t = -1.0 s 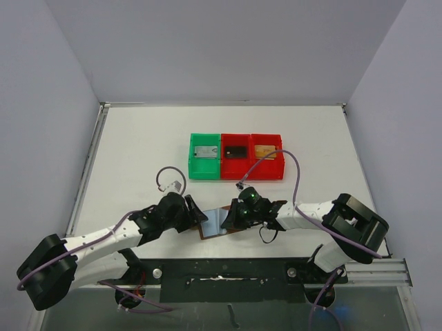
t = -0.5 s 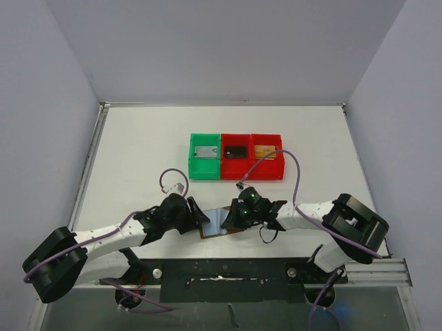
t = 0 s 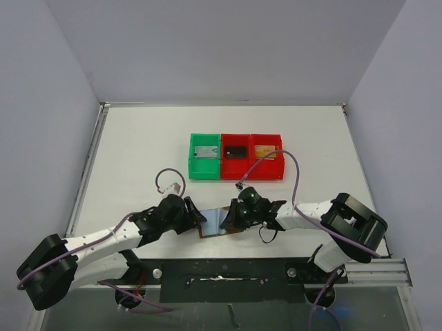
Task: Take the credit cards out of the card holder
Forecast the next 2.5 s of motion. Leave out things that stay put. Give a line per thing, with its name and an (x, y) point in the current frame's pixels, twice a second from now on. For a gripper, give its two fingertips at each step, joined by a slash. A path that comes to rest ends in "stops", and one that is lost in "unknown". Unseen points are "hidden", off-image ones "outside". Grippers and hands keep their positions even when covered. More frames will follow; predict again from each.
robot's left gripper: (197, 225)/(206, 220) (202, 224)/(210, 220) (209, 224)/(214, 221) (203, 224)/(209, 221) (190, 204)/(204, 199) (147, 166)/(165, 157)
robot's right gripper: (221, 227)/(222, 227) (221, 227)/(221, 227) (221, 227)/(221, 227) (226, 222)/(234, 223) (265, 182)/(287, 189) (318, 140)/(344, 149)

